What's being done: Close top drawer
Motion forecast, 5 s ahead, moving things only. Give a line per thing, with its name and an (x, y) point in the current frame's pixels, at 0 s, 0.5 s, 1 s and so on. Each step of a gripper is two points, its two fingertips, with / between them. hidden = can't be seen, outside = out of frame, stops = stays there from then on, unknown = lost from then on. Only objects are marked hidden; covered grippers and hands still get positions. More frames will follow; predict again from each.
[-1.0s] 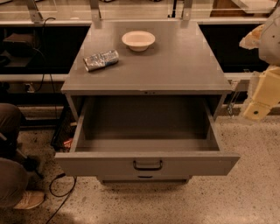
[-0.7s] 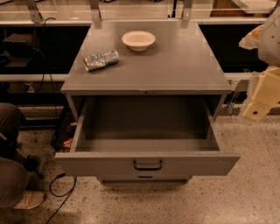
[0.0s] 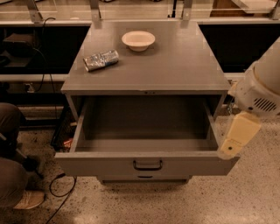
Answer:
gray top drawer: (147, 136) (147, 136) (147, 136) (147, 136) (147, 136) (147, 135) (147, 131) (147, 129) (146, 127) (146, 121) (146, 115)
robot gripper: (224, 159)/(219, 154) (212, 180)/(208, 174) (209, 188)/(206, 182) (210, 179)/(206, 173) (206, 175)/(202, 171) (198, 172)/(193, 167) (189, 166)/(184, 161) (185, 162)/(180, 157) (180, 157)/(175, 151) (174, 149)/(170, 143) (165, 138)/(161, 133)

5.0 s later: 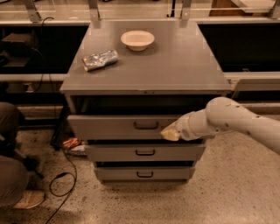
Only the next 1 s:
robot gripper: (165, 138)/(161, 133) (159, 131)/(156, 126) (159, 130)/(155, 125)

